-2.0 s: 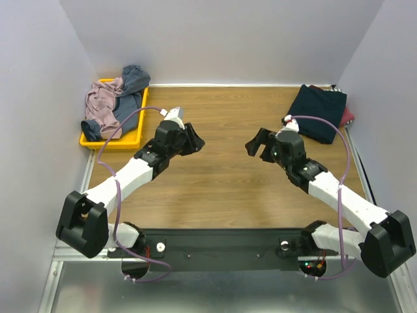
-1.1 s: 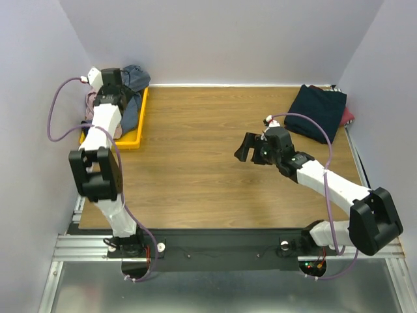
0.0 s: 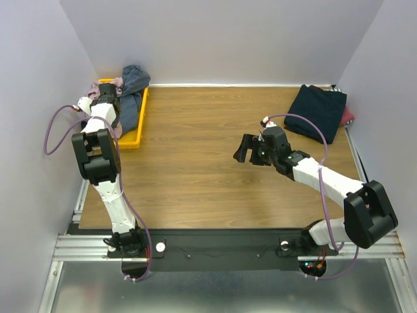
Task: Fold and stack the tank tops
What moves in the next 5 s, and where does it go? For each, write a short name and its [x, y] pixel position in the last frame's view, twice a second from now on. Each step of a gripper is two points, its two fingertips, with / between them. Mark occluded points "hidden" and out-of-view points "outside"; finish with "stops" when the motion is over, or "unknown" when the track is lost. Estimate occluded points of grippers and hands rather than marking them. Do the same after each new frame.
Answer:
pink tank top: [104, 107] [107, 98] [147, 75] [194, 109] [217, 143] [212, 158] [211, 161] [212, 161] [213, 158] [216, 151] [220, 146]
robot's left gripper: [111, 126]/[111, 126] [113, 89]/[113, 89] [145, 36]/[145, 36] [182, 18]/[182, 18] [191, 69]/[191, 69] [177, 104]/[183, 99] [211, 178]/[215, 177] [219, 208]/[227, 209] [223, 208]/[227, 209] [192, 166]/[192, 166] [176, 158]/[176, 158]
robot's right gripper: [233, 157]/[250, 159] [233, 156]/[249, 158] [231, 133]/[249, 136] [230, 117]/[248, 119] [240, 136]/[258, 139] [248, 159]/[260, 162] [246, 167]/[255, 169] [249, 160]/[249, 160] [250, 156]/[250, 156] [269, 149]/[269, 149] [279, 139]/[279, 139]

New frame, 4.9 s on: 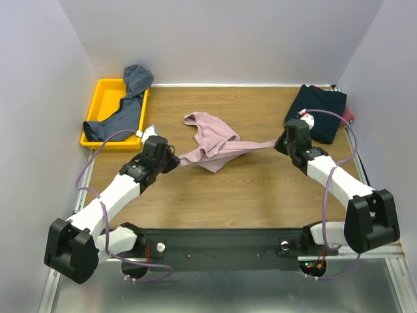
pink tank top: [218, 143] [227, 153] [231, 159] [231, 160] [231, 160] [231, 160] [232, 157] [230, 155] [225, 156] [220, 159] [220, 160]
robot's left gripper: [178, 159]/[178, 159] [183, 180]/[183, 180] [190, 178]/[192, 177] [209, 180]/[211, 180] [205, 185]/[209, 186] [207, 187]/[207, 187] [207, 178]/[207, 178] [186, 168]/[186, 168] [183, 171]/[183, 171] [175, 170]/[175, 170] [173, 170]/[173, 170]
robot's right gripper: [278, 142]/[278, 142] [278, 133]/[278, 133] [280, 158]/[280, 158] [280, 158]/[280, 158] [280, 158]/[280, 158] [280, 158]/[280, 158] [281, 159]/[281, 159] [284, 154]/[284, 154] [262, 172]/[262, 172] [260, 179]/[268, 181] [270, 179]/[276, 181]

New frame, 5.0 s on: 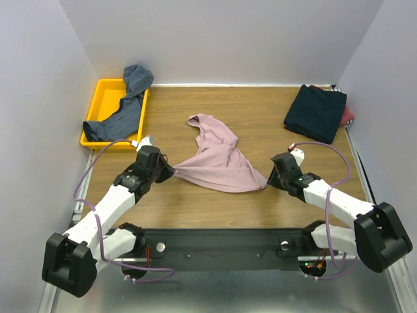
pink tank top: [220, 160] [220, 160] [220, 160] [217, 135] [215, 110] [215, 87] [218, 55] [220, 82] [221, 136] [221, 145] [221, 149]
robot's left gripper: [173, 170]/[173, 170] [173, 171]/[173, 171] [174, 171]/[174, 171] [168, 120]/[168, 120] [132, 59]/[132, 59] [145, 47]/[145, 47] [165, 9]/[165, 9] [163, 82]/[163, 82] [173, 172]/[173, 172] [172, 190]/[172, 190] [172, 199]/[175, 196]
robot's right gripper: [270, 179]/[276, 181] [264, 181]/[269, 183] [263, 183]/[263, 183] [275, 99]/[275, 99] [313, 21]/[313, 21] [285, 26]/[285, 26] [292, 21]/[292, 21] [287, 74]/[287, 74] [279, 181]/[279, 181] [281, 179]/[281, 180] [277, 182]/[284, 188]

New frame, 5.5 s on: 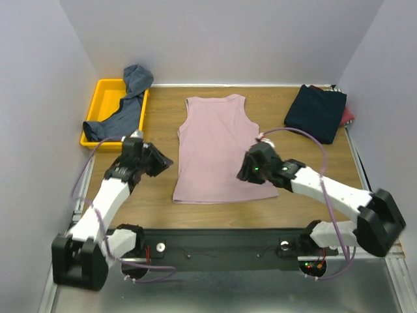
pink tank top: [221, 153] [221, 153] [221, 153] [223, 153] [225, 155] [228, 156] [227, 157] [225, 158] [220, 161] [218, 161] [223, 160]
robot's left gripper: [168, 165]/[172, 161] [176, 125]/[180, 122] [173, 128]/[178, 125] [173, 128]/[177, 125] [172, 140]/[177, 137] [180, 146]/[185, 143] [176, 147]/[181, 144] [179, 147]/[179, 147] [172, 146]/[172, 146] [167, 144]/[167, 144] [185, 134]/[185, 134]
robot's right gripper: [238, 176]/[245, 178] [181, 189]/[186, 188] [169, 194]/[174, 192] [173, 197]/[176, 195] [197, 204]/[197, 204] [198, 207]/[198, 207] [195, 209]/[195, 209] [194, 212]/[194, 212] [189, 215]/[189, 215] [180, 214]/[180, 214] [199, 203]/[199, 203]

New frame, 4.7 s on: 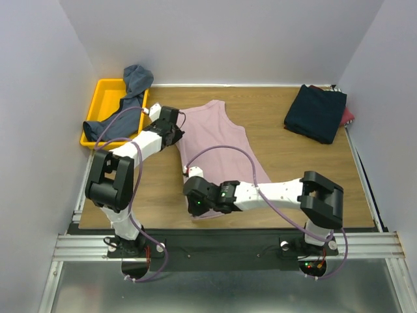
robot's left gripper: [178, 136]/[178, 136] [192, 135]/[192, 135] [197, 136]/[197, 136] [199, 138]/[199, 138] [199, 140]/[199, 140] [200, 140]/[200, 140] [201, 139]/[204, 138] [195, 126]/[199, 123] [181, 137]/[183, 135] [183, 132]/[185, 130] [179, 122]/[181, 121]
robot's right gripper: [190, 209]/[190, 209] [212, 204]/[212, 204] [220, 202]/[220, 202] [226, 202]/[226, 202] [229, 200]/[229, 200] [232, 200]/[232, 200] [232, 202]/[240, 201] [223, 194]/[229, 193] [213, 206]/[216, 205] [213, 214]/[215, 213] [184, 212]/[187, 211]

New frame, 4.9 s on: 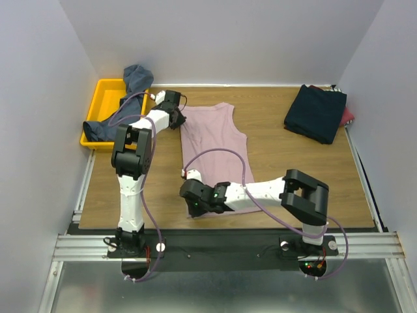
robot's left gripper: [179, 124]/[181, 123] [179, 116]/[184, 113] [184, 105]/[190, 102] [228, 167]/[233, 167] [242, 194]/[248, 195] [252, 200]/[258, 202] [254, 205]/[261, 208] [255, 207]/[261, 210] [259, 208]/[259, 208] [254, 208]/[254, 208] [250, 202]/[250, 202]
robot's right gripper: [189, 213]/[192, 212] [180, 202]/[188, 199] [238, 135]/[244, 137] [245, 140]/[249, 142] [243, 138]/[248, 141] [243, 140]/[247, 142] [242, 140]/[246, 142] [242, 140]/[245, 142] [241, 141]/[244, 142] stops

